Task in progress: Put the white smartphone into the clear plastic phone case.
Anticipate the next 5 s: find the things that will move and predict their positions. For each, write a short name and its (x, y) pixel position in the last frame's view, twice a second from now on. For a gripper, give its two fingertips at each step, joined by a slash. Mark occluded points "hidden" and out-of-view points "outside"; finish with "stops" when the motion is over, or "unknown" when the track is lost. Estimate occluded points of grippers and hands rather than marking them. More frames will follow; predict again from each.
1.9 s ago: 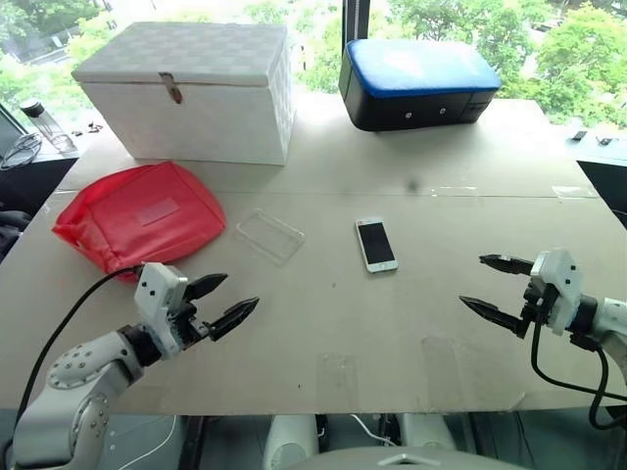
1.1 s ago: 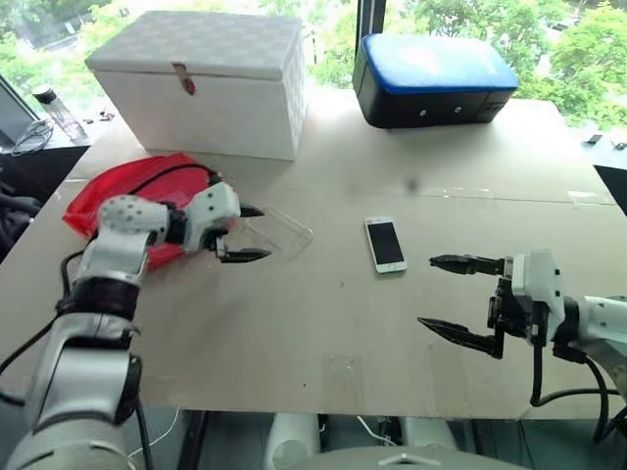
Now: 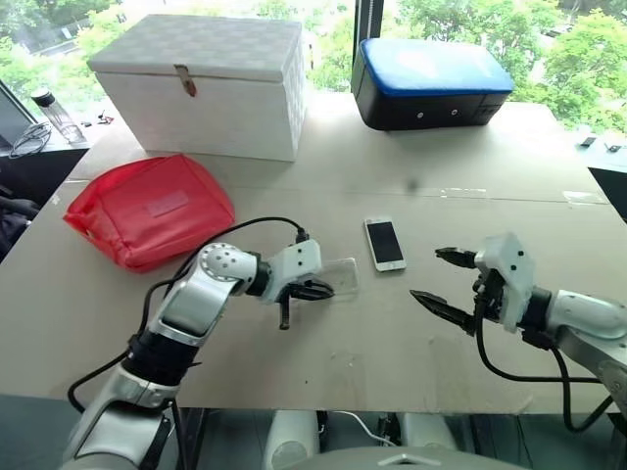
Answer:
white smartphone: (385, 244) (390, 245) (386, 245) (382, 245) (378, 243) (383, 243) (403, 239) (407, 244) (401, 253) (395, 250) (394, 250)
clear plastic phone case: (321, 279) (361, 281) (347, 285) (334, 288) (327, 290) (330, 290) (336, 288) (348, 286) (360, 287) (359, 291) (355, 290)
left gripper: (333, 288)/(335, 294) (371, 289)/(373, 295) (350, 273)/(359, 294) (330, 258)/(345, 293) (295, 258)/(316, 305) (290, 274)/(311, 321) (327, 292)/(336, 313) (356, 297)/(358, 303) (367, 296)/(369, 302) (349, 269)/(354, 288) (302, 266)/(312, 296)
right gripper: (435, 252)/(409, 291) (429, 254)/(404, 291) (420, 252)/(395, 286) (410, 250)/(386, 282) (396, 244)/(376, 268) (398, 243)/(380, 261) (420, 238)/(401, 256) (431, 234)/(416, 251) (426, 233)/(408, 257) (415, 238)/(399, 267) (410, 241)/(398, 269)

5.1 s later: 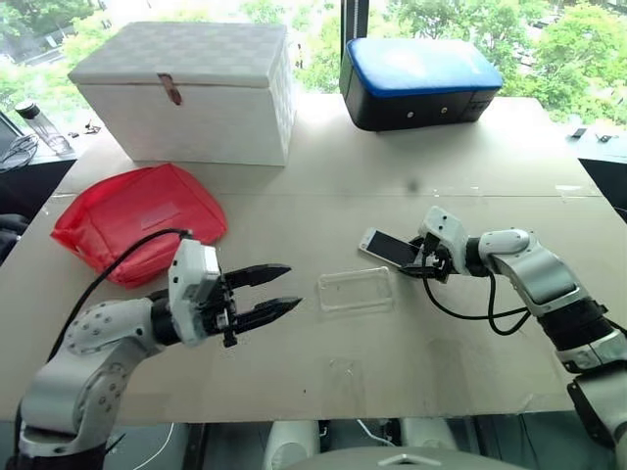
white smartphone: (394, 250) (388, 258) (373, 279) (369, 284) stops
left gripper: (291, 267)/(302, 299) (277, 261)/(299, 306) (272, 270)/(297, 311) (266, 278)/(293, 316) (262, 283)/(288, 322) (258, 287)/(285, 326) (259, 288)/(285, 328) (264, 287)/(290, 326) (268, 286)/(296, 324) (304, 298)/(312, 316) (328, 297)/(329, 301)
right gripper: (409, 242)/(398, 269) (402, 249)/(395, 278) (384, 265)/(384, 298) (378, 267)/(383, 301) (374, 267)/(382, 301) (373, 263)/(382, 301) (374, 255)/(383, 297) (366, 269)/(371, 296) (358, 284)/(359, 296) (388, 273)/(388, 278) (406, 280)/(408, 285)

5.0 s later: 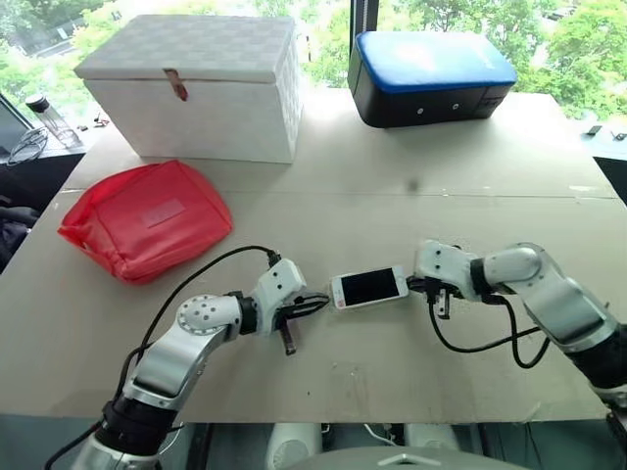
left gripper: (328, 297)/(329, 301) (324, 294)/(324, 298) (324, 278)/(325, 281) (350, 286)/(350, 291) (350, 287)/(350, 292) stops
right gripper: (406, 280)/(408, 285) (397, 278)/(399, 284) (406, 265)/(406, 270) (384, 272)/(386, 276) (389, 274)/(391, 278) (388, 280)/(390, 285) (383, 293)/(384, 299) (394, 299)/(395, 305) (395, 290)/(397, 294) (392, 291)/(394, 295) (390, 294)/(392, 298)

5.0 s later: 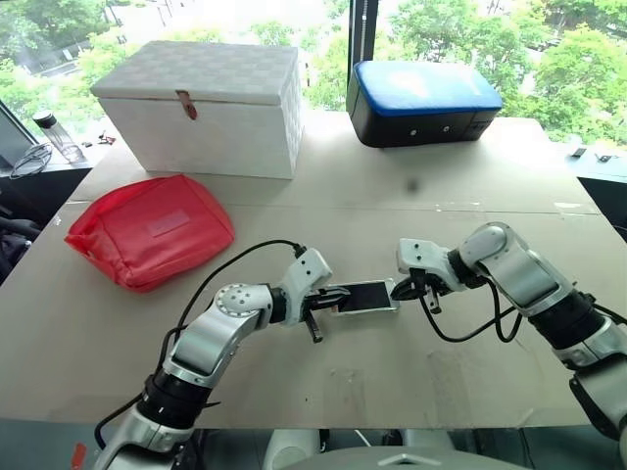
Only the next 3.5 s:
white smartphone: (362, 297) (362, 297) (359, 299) (355, 302) (351, 304) (348, 301) stops
clear plastic phone case: (362, 297) (362, 297) (359, 299) (355, 302) (351, 304) (348, 301) stops
left gripper: (350, 291)/(350, 295) (350, 291)/(350, 295) (349, 293)/(349, 297) (348, 296)/(348, 300) (346, 299)/(346, 303) (320, 284)/(332, 294) (294, 268)/(318, 285) (273, 276)/(307, 302)
right gripper: (390, 294)/(392, 298) (390, 294)/(392, 298) (387, 295)/(389, 299) (382, 298)/(384, 302) (379, 299)/(381, 303) (403, 287)/(396, 303) (427, 275)/(411, 303) (451, 276)/(429, 311)

